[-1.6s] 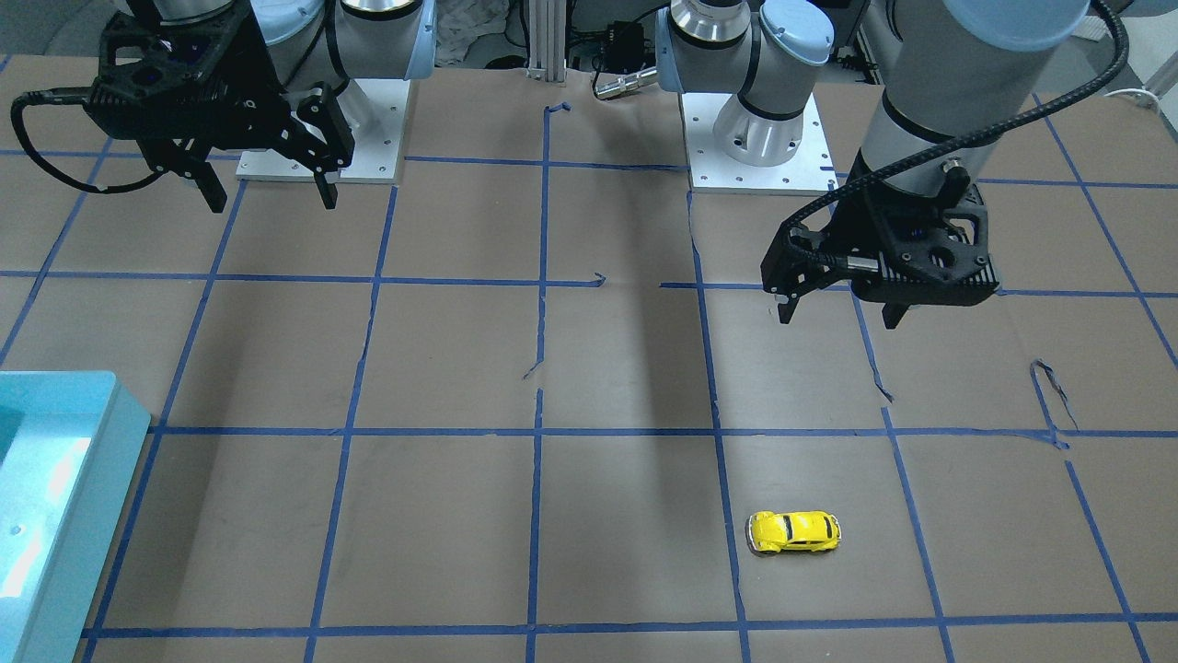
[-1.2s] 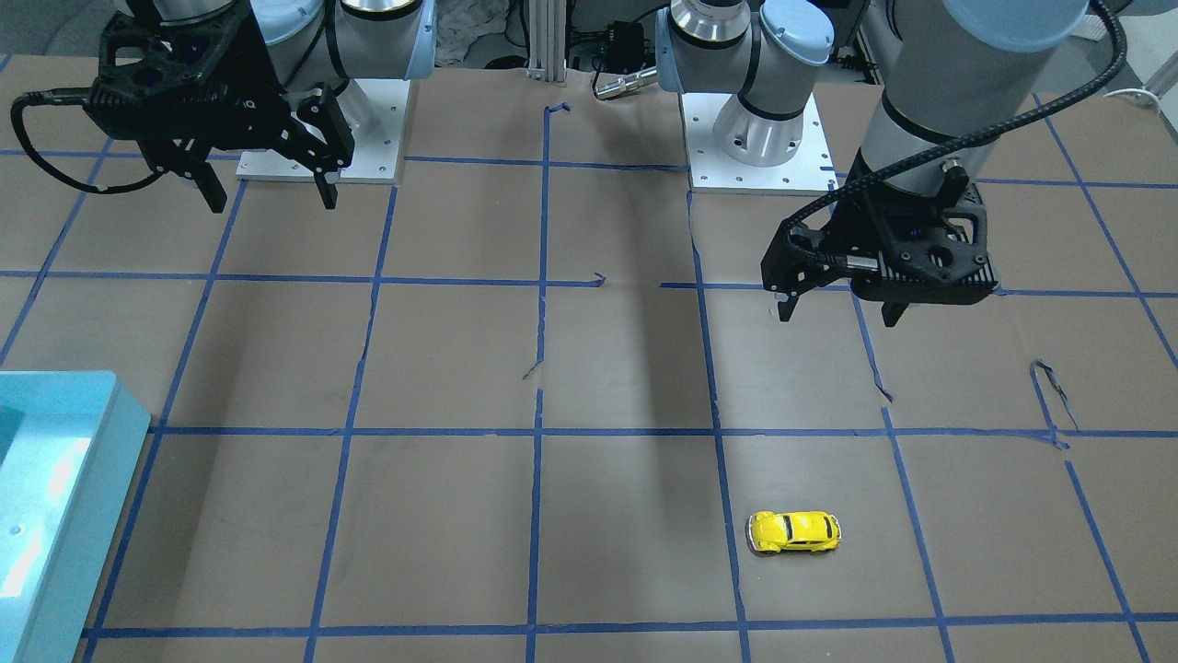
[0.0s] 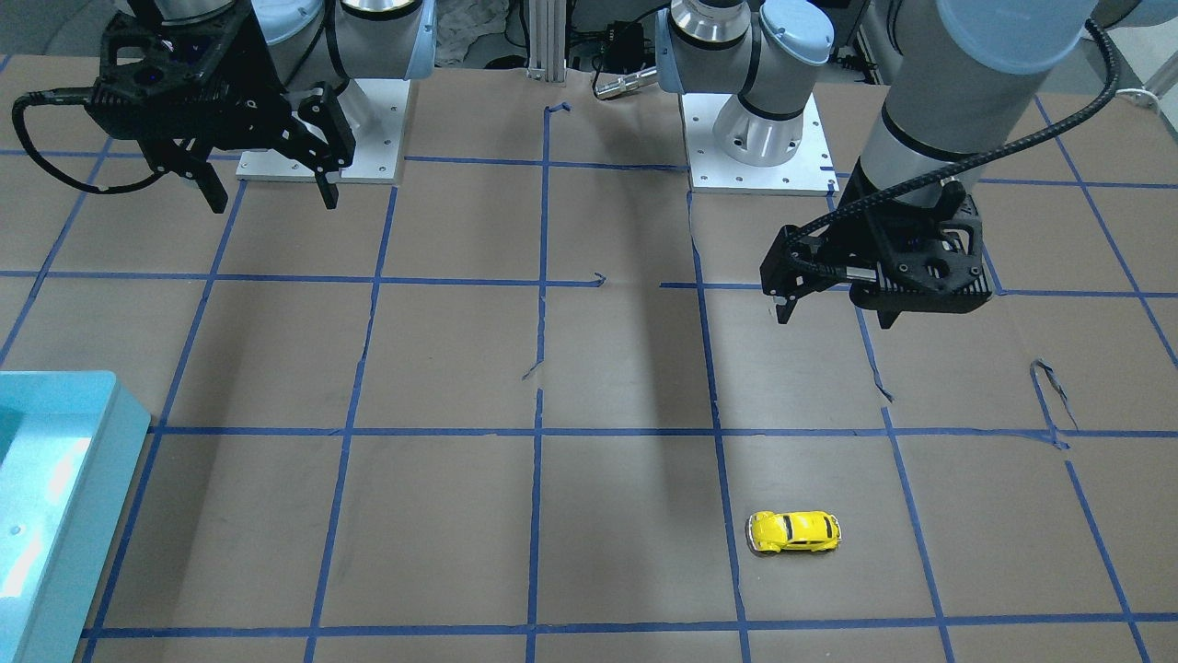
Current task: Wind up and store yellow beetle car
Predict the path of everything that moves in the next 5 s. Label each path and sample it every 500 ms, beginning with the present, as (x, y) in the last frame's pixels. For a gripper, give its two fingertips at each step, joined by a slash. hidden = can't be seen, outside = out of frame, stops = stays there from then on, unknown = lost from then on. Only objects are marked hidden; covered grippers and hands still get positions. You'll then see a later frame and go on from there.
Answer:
yellow beetle toy car: (793, 532) (793, 532) (793, 532) (793, 532) (793, 532) (793, 532) (793, 532) (793, 532) (793, 532) (781, 533) (748, 534)
robot's left gripper: (876, 319)/(784, 315) (877, 319)/(785, 315) (878, 320)/(786, 316) (885, 338)/(800, 353) (862, 379)/(822, 439) (835, 444)/(833, 519) (793, 492)/(802, 566) (795, 504)/(806, 576) (793, 494)/(803, 562) (796, 512)/(803, 553) (791, 519)/(798, 552)

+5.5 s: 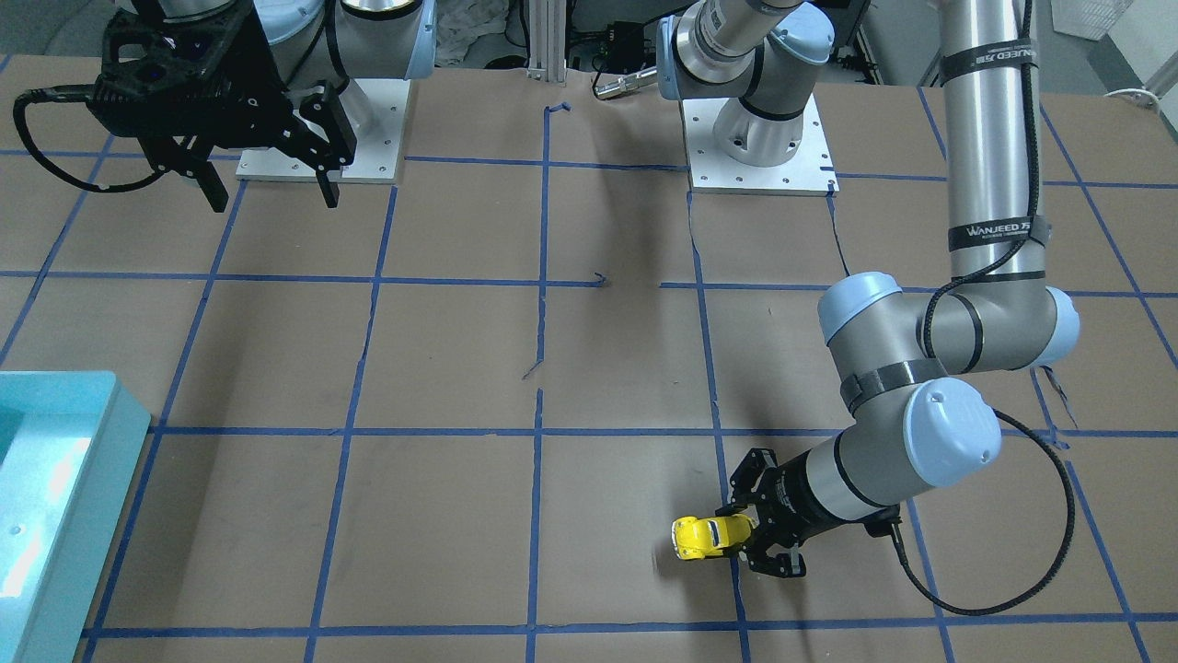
yellow beetle toy car: (716, 536) (713, 531) (741, 534) (794, 534) (848, 534) (775, 527) (641, 517) (467, 500) (223, 473) (207, 471) (209, 470)
robot's left gripper: (724, 517)/(732, 551) (710, 511)/(716, 545) (740, 516)/(745, 549) (802, 521)/(806, 554) (861, 521)/(865, 553) (897, 519)/(905, 558) (925, 522)/(946, 593) (961, 492)/(958, 558) (1029, 410)/(978, 460) (1009, 375)/(931, 408) (956, 348)/(869, 356)
robot's right gripper: (331, 202)/(228, 206) (330, 202)/(228, 206) (330, 202)/(228, 206) (331, 202)/(229, 206) (331, 202)/(229, 206) (331, 202)/(229, 206) (331, 202)/(229, 206) (332, 202)/(229, 206) (333, 202)/(231, 207) (346, 225)/(252, 261) (295, 361)/(251, 436)

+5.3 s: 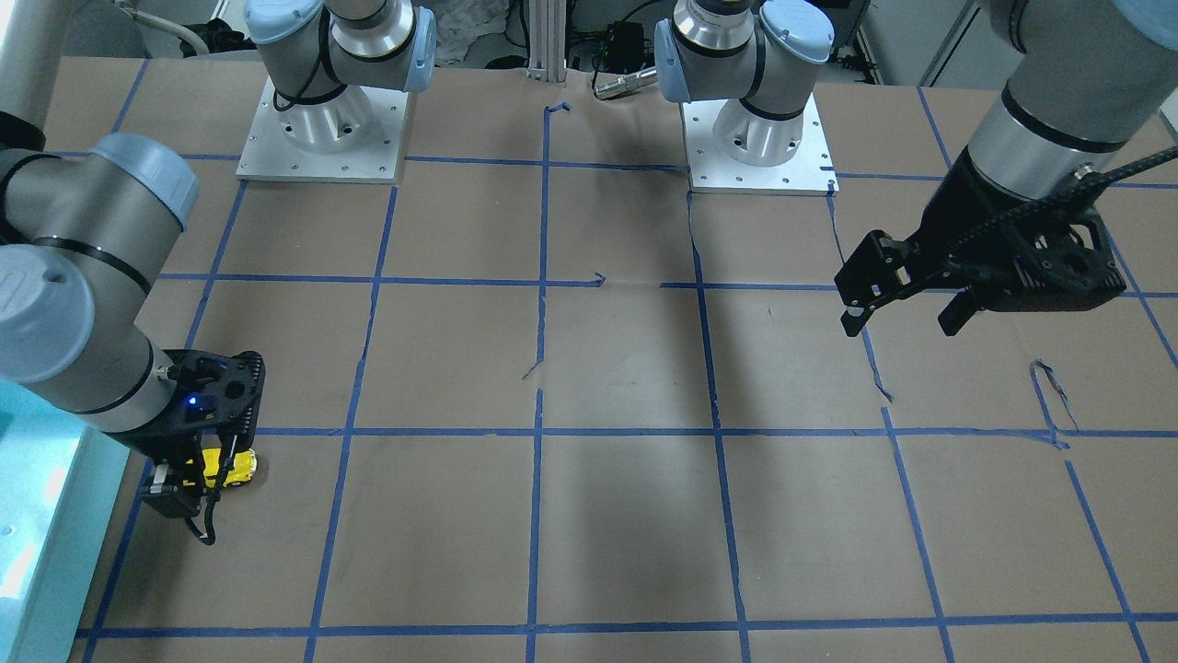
yellow beetle toy car: (210, 470) (210, 470) (210, 470) (210, 470) (185, 472) (101, 488) (40, 503) (4, 517) (12, 505) stops
robot's left gripper: (939, 329)/(851, 330) (905, 317)/(815, 311) (894, 311)/(805, 302) stops
robot's right gripper: (233, 412)/(215, 489) (183, 437)/(181, 510) (191, 439)/(193, 510) (202, 433)/(208, 499) (192, 452)/(195, 485) (124, 458)/(114, 498) outside outside (8, 484)/(1, 520) (12, 428)/outside (194, 339)/(133, 418)

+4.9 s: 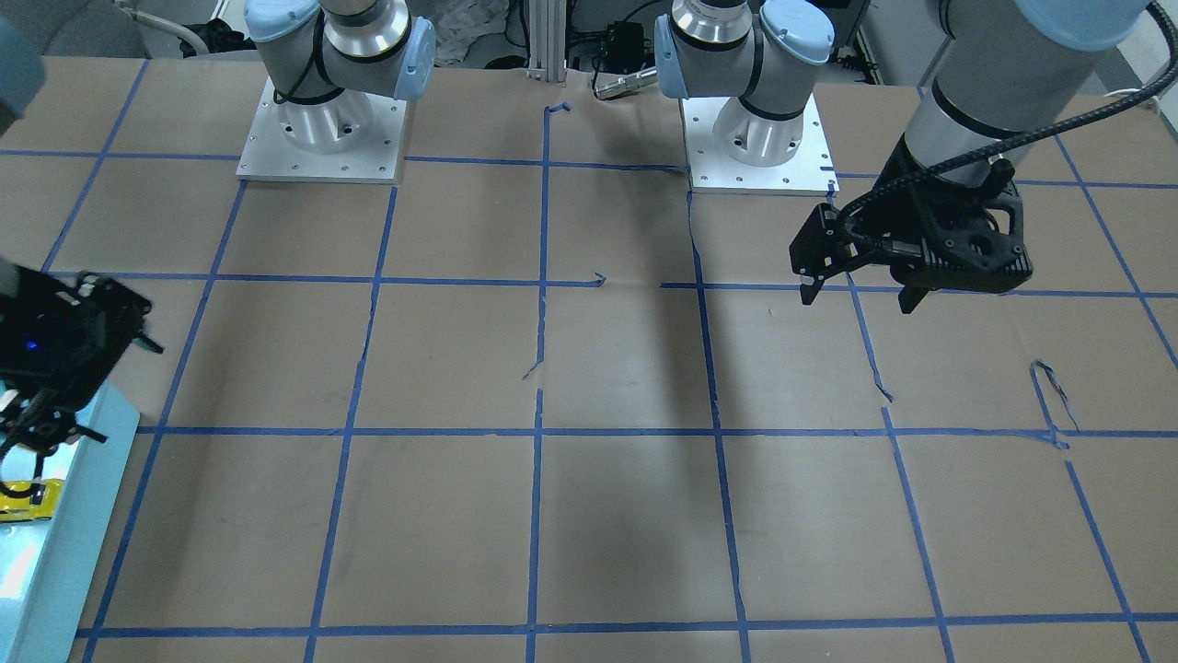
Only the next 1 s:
robot's right gripper: (145, 357)/(90, 438) (354, 267)/(267, 319) (371, 228)/(269, 250)

